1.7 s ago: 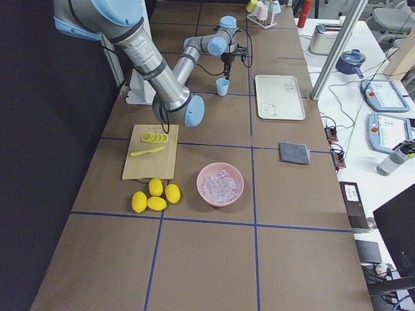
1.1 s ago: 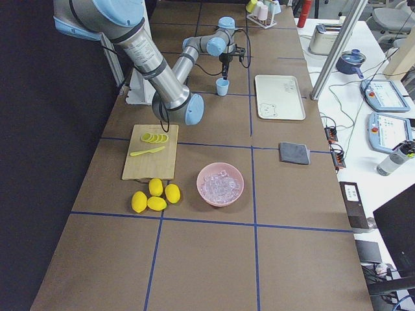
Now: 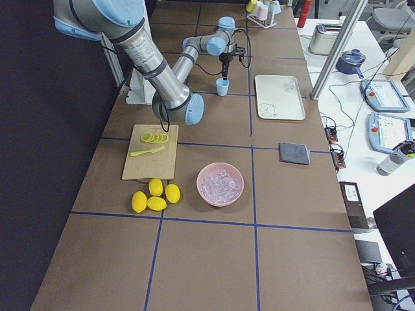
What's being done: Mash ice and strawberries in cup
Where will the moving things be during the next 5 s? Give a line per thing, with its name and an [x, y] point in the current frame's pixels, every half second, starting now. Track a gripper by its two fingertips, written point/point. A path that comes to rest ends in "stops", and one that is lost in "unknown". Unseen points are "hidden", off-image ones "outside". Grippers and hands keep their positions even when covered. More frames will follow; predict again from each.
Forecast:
robot's left gripper: outside outside outside [237, 13]/[236, 18] [231, 30]/[231, 35] [229, 36]/[229, 42] [228, 37]/[228, 43] [227, 38]/[227, 44] stops
robot's right gripper: [226, 76]/[225, 80] [227, 70]/[225, 78] [230, 65]/[228, 75] [243, 68]/[242, 80] [261, 93]/[264, 108] [261, 138]/[268, 157] [252, 154]/[259, 174] stops

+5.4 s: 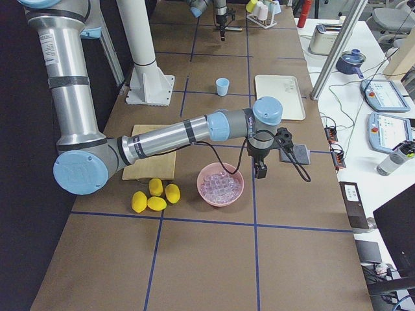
small red strawberry: [223, 40] [230, 43] [233, 50] [229, 63] [226, 72] [224, 75] [223, 78] [223, 82] stops
robot's left gripper: [223, 39]/[223, 41] [228, 41]/[228, 43] [233, 48]/[234, 50] [229, 63]/[230, 65] [224, 73]/[225, 75] [223, 74]/[224, 76] [223, 74]/[224, 77] [222, 71]/[225, 77] [227, 62]/[229, 69] [234, 38]/[233, 45] [234, 16]/[232, 23]
robot's right gripper: [251, 156]/[257, 176] [246, 173]/[253, 194] [236, 197]/[243, 220] [233, 206]/[238, 230] [233, 206]/[238, 230] [234, 206]/[239, 230] [234, 205]/[240, 229] stops

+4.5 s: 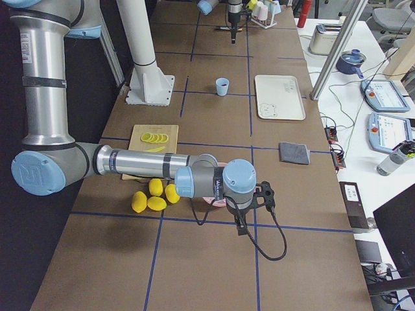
steel muddler with black tip: [229, 29] [229, 29] [229, 29] [229, 29] [229, 29] [229, 29] [229, 29] [229, 29] [230, 28] [232, 25] [235, 22]
robot's left gripper: [234, 36]/[233, 44] [234, 15]/[232, 22] [235, 16]/[234, 23] [235, 21]/[234, 27] [235, 23]/[235, 29] [235, 24]/[236, 30] [235, 24]/[235, 30] [235, 26]/[235, 32] [235, 27]/[234, 32] [234, 29]/[234, 32] [238, 26]/[238, 28]

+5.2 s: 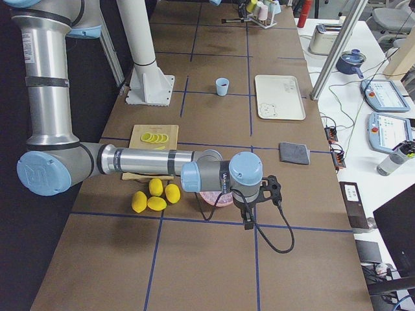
steel muddler with black tip: [236, 21] [243, 23] [249, 26] [246, 30] [243, 36] [240, 46] [237, 55] [235, 60] [234, 64] [232, 68] [231, 70]
robot's left gripper: [243, 21]/[242, 23] [258, 13]/[257, 15] [260, 22]/[258, 24] [258, 22]/[256, 23] [245, 32]/[242, 33] [242, 36]/[240, 37] [244, 48]/[242, 49] [241, 52]/[239, 53] [239, 56]/[237, 57] [240, 61]/[237, 62] [238, 64]/[235, 65]
robot's right gripper: [242, 199]/[247, 223] [242, 196]/[246, 219] [241, 195]/[246, 219] [241, 190]/[245, 214] [241, 187]/[245, 211] stops

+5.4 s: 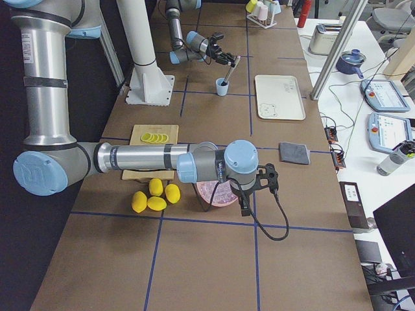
steel muddler with black tip: [230, 73] [232, 61] [234, 50] [237, 41] [241, 31] [237, 27] [229, 25] [228, 24] stops
robot's left gripper: [237, 64]/[235, 66] [239, 56]/[236, 58] [238, 40]/[235, 41] [251, 37]/[249, 37] [253, 31]/[253, 31] [242, 26]/[243, 26] [235, 25]/[235, 26] [232, 24]/[232, 26] [232, 25]/[232, 27] [233, 24]/[233, 26] [234, 20]/[233, 26]

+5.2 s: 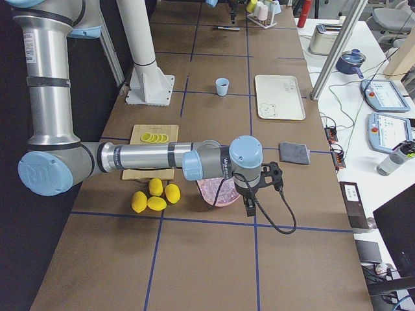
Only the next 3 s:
robot's left gripper: [234, 17]/[233, 24] [238, 1]/[235, 8] outside stops
robot's right gripper: [245, 188]/[250, 211] [245, 188]/[250, 211] [245, 188]/[249, 211] [241, 192]/[245, 216] [236, 199]/[238, 223] stops

